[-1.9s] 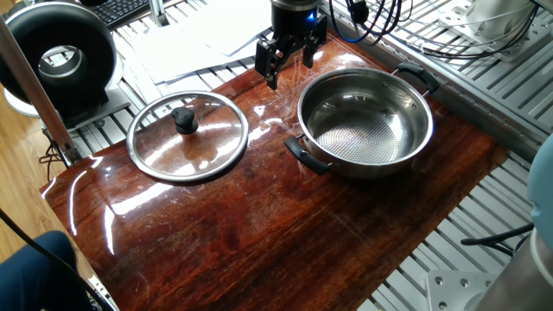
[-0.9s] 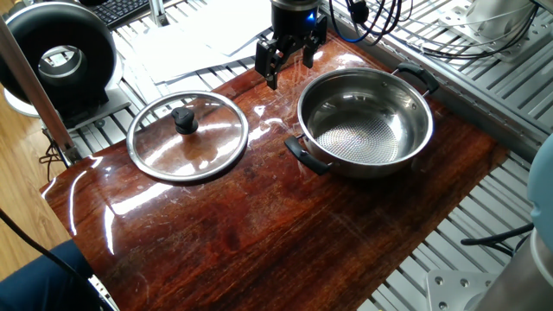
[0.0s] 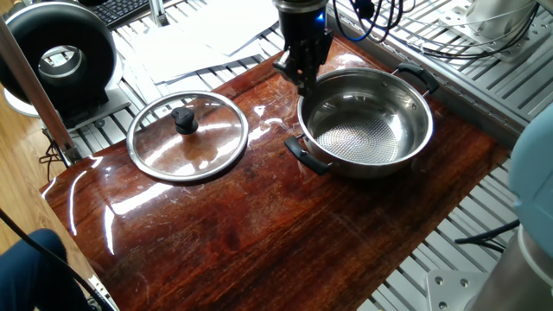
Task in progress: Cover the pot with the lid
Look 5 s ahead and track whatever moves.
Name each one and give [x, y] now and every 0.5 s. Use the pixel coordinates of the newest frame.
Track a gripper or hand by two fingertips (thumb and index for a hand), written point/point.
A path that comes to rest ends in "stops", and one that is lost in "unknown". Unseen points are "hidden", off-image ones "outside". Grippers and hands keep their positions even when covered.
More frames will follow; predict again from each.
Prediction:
gripper: [309, 92]/[309, 92] [312, 93]/[312, 92] [312, 92]/[313, 91] [310, 90]/[310, 90] [289, 87]/[289, 86] [243, 97]/[243, 97] [230, 99]/[230, 99] [207, 94]/[208, 94] [191, 92]/[193, 91] [177, 107]/[192, 91] [173, 117]/[190, 98]

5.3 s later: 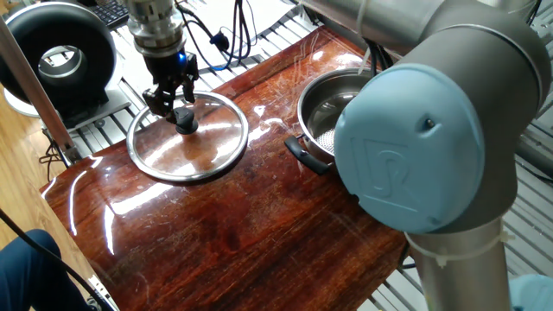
glass lid with black knob: [188, 136] [188, 136] [188, 136] [191, 135] [196, 134] [214, 127] stops
human hand on the left: outside outside outside outside [127, 187]/[143, 163] [142, 190]/[161, 166] [92, 223]/[102, 220] [99, 224]/[107, 221] stops
gripper: [174, 120]/[191, 101] [172, 122]/[189, 104] [171, 123]/[187, 104] [174, 121]/[187, 100] [175, 124]/[184, 102] [182, 122]/[189, 100] [194, 115]/[198, 92] [202, 117]/[205, 93] [203, 119]/[206, 92] [206, 118]/[211, 92] [205, 119]/[212, 93]

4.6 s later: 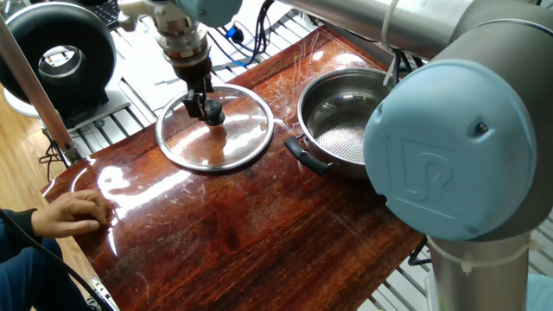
glass lid with black knob: [214, 127] [214, 127] [214, 127] [214, 127] [214, 127] [216, 127] [216, 124] [215, 114] [219, 103] [229, 98] [231, 97]
human hand on the left: [98, 225]/[106, 222] [98, 225]/[106, 222] [98, 225]/[106, 222] [98, 225]/[106, 222] [98, 225]/[106, 222] [98, 225]/[106, 222] [106, 213]/[108, 205] [120, 201]/[116, 192] stops
gripper: [204, 118]/[210, 92] [206, 118]/[213, 93] [210, 120]/[216, 94] [210, 121]/[215, 98] [210, 121]/[214, 104] [214, 115]/[214, 114] [213, 112]/[213, 112] [212, 101]/[212, 101] [214, 89]/[214, 88] [226, 80]/[227, 80] [228, 81]/[228, 80]

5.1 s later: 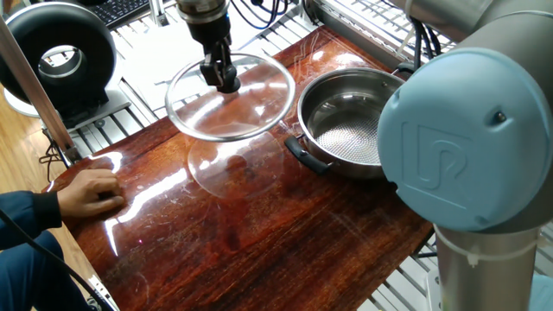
glass lid with black knob: [230, 97] [220, 98] [221, 98] [232, 96] [264, 93] [286, 92] [283, 95] [283, 95] [302, 91] [327, 90] [348, 94]
gripper: [226, 81]/[226, 81] [218, 83]/[218, 83] [217, 83]/[217, 82] [234, 78]/[234, 78] [266, 73]/[266, 73] [286, 76]/[286, 76] [282, 79]/[282, 79] [277, 80]/[277, 79] [299, 74]/[299, 74] [326, 75]/[325, 74] [347, 79]/[347, 79]

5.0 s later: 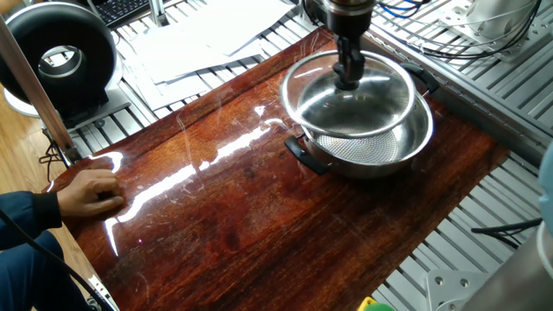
glass lid with black knob: [348, 94] [364, 98] [370, 104] [371, 107] [368, 109] [367, 109] [366, 109] [361, 105] stops
yellow box with green button: [375, 308] [374, 307] [374, 307] [354, 295] hidden hidden hidden hidden hidden hidden hidden
human hand on the right: outside [232, 309]/[244, 301] [349, 309]/[353, 304] [371, 303]/[340, 282] outside [67, 306]/[52, 289] outside outside outside outside outside
gripper: [348, 79]/[348, 79] [361, 84]/[361, 84] [368, 89]/[368, 89] [369, 92]/[369, 92] [366, 94]/[366, 94] [364, 93]/[364, 93] [364, 94]/[364, 93] [360, 91]/[360, 91] stops

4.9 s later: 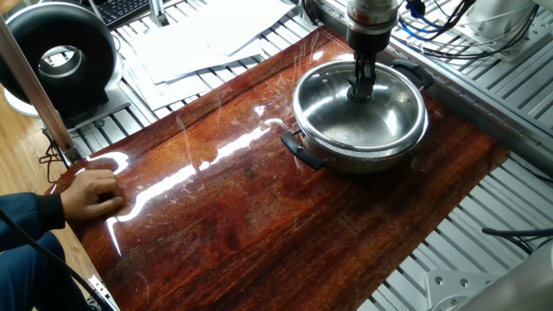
gripper: [359, 91]/[359, 91] [361, 93]/[361, 92] [362, 95]/[362, 94] [360, 98]/[360, 92] [361, 103]/[359, 86] [364, 106]/[359, 84] [370, 110]/[363, 85] [374, 106]/[366, 83] [366, 99]/[361, 81] [340, 89]/[340, 89] [311, 87]/[311, 86]

